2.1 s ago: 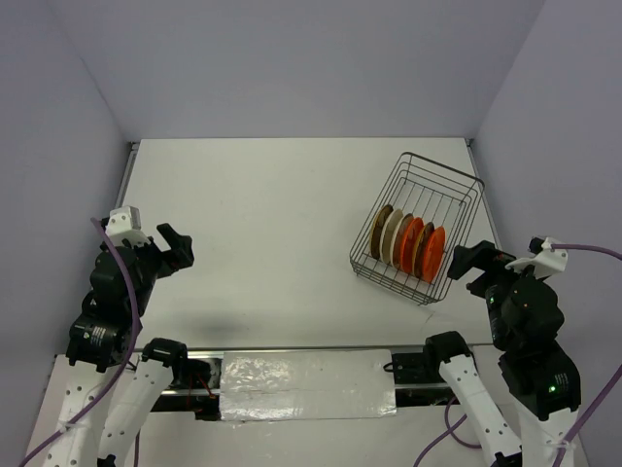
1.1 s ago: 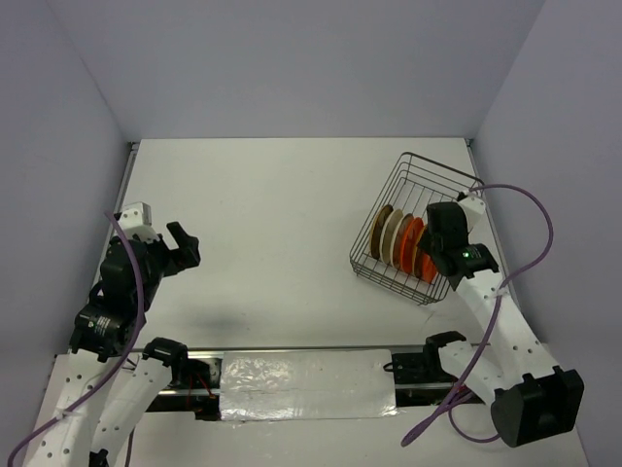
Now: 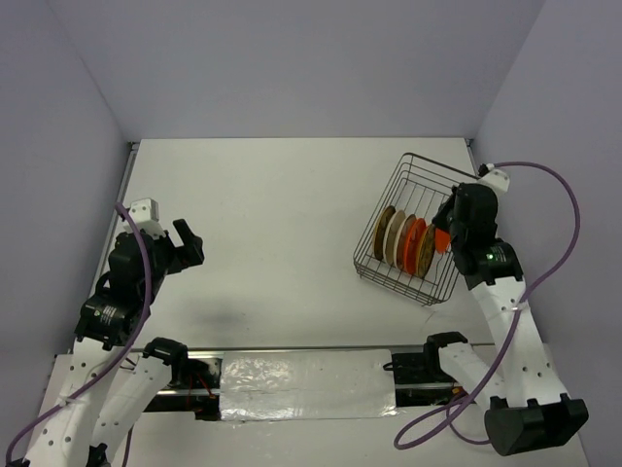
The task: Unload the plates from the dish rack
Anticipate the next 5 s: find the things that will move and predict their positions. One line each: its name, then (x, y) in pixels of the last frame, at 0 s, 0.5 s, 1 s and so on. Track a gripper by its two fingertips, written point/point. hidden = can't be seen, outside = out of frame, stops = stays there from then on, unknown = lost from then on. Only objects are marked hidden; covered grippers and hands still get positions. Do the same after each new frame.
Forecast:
orange plate: (444, 228) (388, 166) (287, 203) (276, 218) (282, 230) stops
yellow patterned plate: (426, 250) (426, 250) (426, 250) (426, 250) (426, 250) (426, 250) (426, 250) (426, 249) (419, 239) (381, 207) (297, 239)
robot's left gripper: (165, 246)/(200, 238) (158, 247)/(194, 238) (136, 254)/(171, 239) (138, 254)/(173, 239) (148, 251)/(183, 238) (155, 249)/(190, 239) (157, 249)/(192, 239) (158, 249)/(193, 239) (161, 249)/(196, 239) (181, 202)/(211, 191) (234, 234)/(255, 219)
robot's right gripper: (443, 207)/(444, 207) (378, 155)/(379, 155) (277, 212)/(278, 211) (258, 228)/(283, 211) (401, 209)/(420, 215) (418, 227)/(428, 232) (416, 216)/(435, 224) (420, 227)/(431, 232) (427, 230)/(429, 231) (376, 208)/(378, 207) (284, 261)/(284, 259)

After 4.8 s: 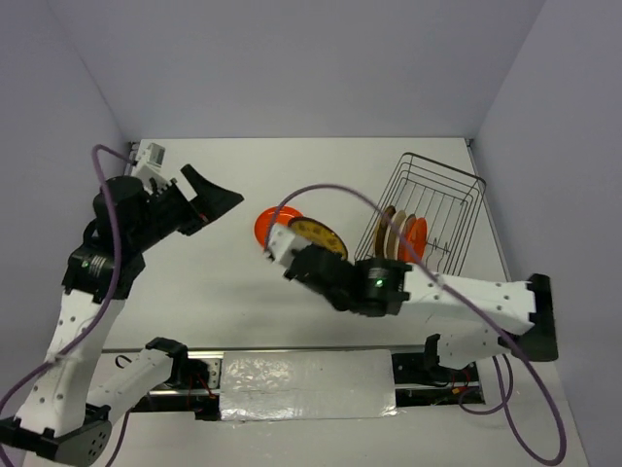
yellow patterned plate: (318, 241) (271, 236) (262, 234) (272, 222) (227, 218) (206, 228) stops
orange plate: (414, 245) (414, 245) (414, 245) (414, 245) (414, 245) (414, 245) (414, 245) (414, 245) (427, 205) (318, 227) (287, 236)
robot's left gripper: (219, 210)/(241, 196) (245, 236)/(253, 231) (243, 226)/(245, 225) (260, 215)/(262, 214) (215, 204)/(216, 203) (178, 252)/(195, 227) (164, 237)/(189, 216) (165, 247)/(195, 232) (166, 232)/(196, 218) (239, 198)/(257, 184) (251, 233)/(270, 220)
robot's right gripper: (308, 252)/(309, 250) (259, 255)/(260, 252) (285, 256)/(310, 224) (370, 218)/(407, 218) (368, 228)/(403, 229) (380, 227)/(415, 231) (404, 229)/(421, 234) (409, 231)/(416, 233) (420, 208)/(420, 208) (318, 234)/(318, 234) (274, 253)/(274, 253)

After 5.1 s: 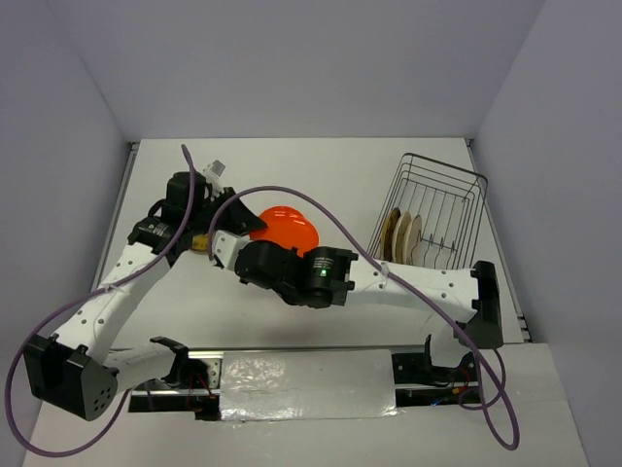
orange plate: (285, 236) (281, 220) (282, 218) (282, 222) (283, 227) stops
cream plate with dark patch: (412, 242) (412, 242) hidden hidden (412, 242) (415, 231) (392, 217) (321, 238) (302, 284) stops
robot's left gripper: (260, 226)/(264, 224) (257, 211)/(257, 211) (260, 211)/(268, 207) (234, 206)/(260, 193) (196, 230)/(229, 224) (197, 247)/(230, 242) (213, 213)/(243, 205) (217, 217)/(241, 199) (150, 233)/(181, 212) (165, 246)/(201, 234) (172, 251)/(208, 243)
robot's right gripper: (270, 254)/(270, 254) (292, 269)/(316, 237) (366, 233)/(401, 229) (398, 224)/(428, 234) (410, 220)/(416, 223) (408, 227)/(410, 228) (410, 188)/(412, 188) (298, 262)/(299, 260) (283, 299)/(292, 281) (323, 238)/(354, 232) (409, 217)/(424, 225)

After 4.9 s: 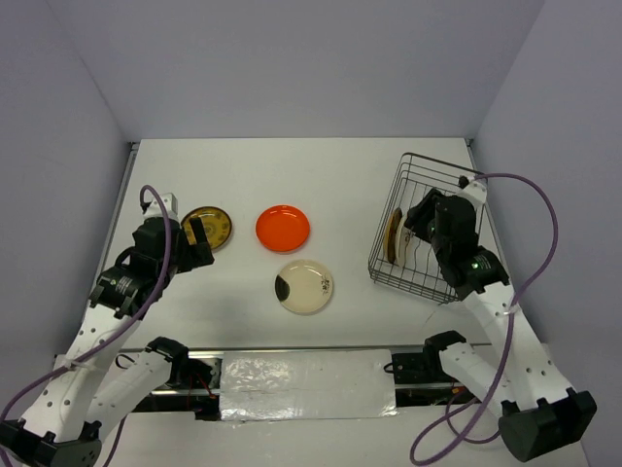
cream plate with dark patch: (404, 238) (405, 238) (406, 236) (405, 200) (331, 260) (312, 278) (305, 285) stops
yellow patterned plate: (394, 235) (394, 235) (394, 235) (394, 235) (394, 235) (394, 235) (394, 235) (394, 235) (394, 235) (398, 205) (318, 236)
robot's left gripper: (172, 254)/(208, 246) (172, 251)/(207, 243) (174, 251)/(209, 243) (168, 251)/(204, 242) (137, 262)/(172, 244) (137, 262)/(172, 244) (138, 261)/(173, 244) (149, 257)/(184, 242) (151, 256)/(186, 242) (157, 255)/(193, 243) (186, 219)/(215, 204)
robot's right gripper: (409, 211)/(425, 219) (398, 229)/(409, 235) (403, 229)/(404, 230) (414, 192)/(414, 192) (314, 264)/(315, 264) (281, 289)/(286, 284) (300, 250)/(334, 238) (388, 212)/(410, 219) (386, 227)/(389, 228) (397, 193)/(397, 193) (319, 250)/(319, 250)

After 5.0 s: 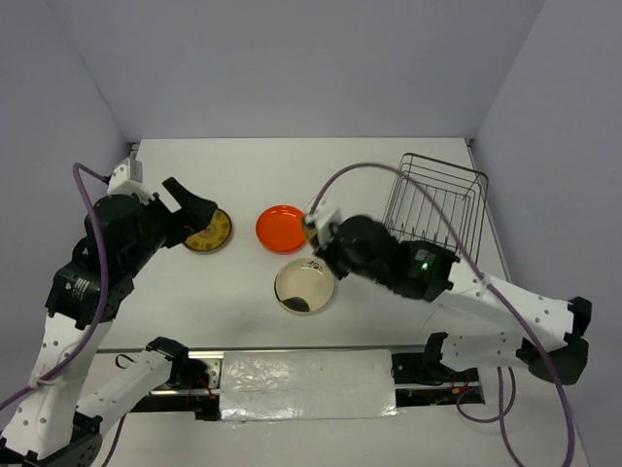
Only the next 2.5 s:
yellow patterned plate: (320, 235) (278, 249) (227, 235) (210, 228) stops
robot's left gripper: (186, 219)/(216, 204) (237, 262)/(253, 247) (213, 242)/(213, 242) (182, 242)/(190, 229) (159, 229)/(182, 204) (131, 262)/(167, 249)
robot's right gripper: (319, 251)/(319, 251) (270, 277)/(270, 277) (272, 290)/(288, 256) (326, 290)/(355, 263) (365, 272)/(401, 265) (417, 241)/(453, 244)

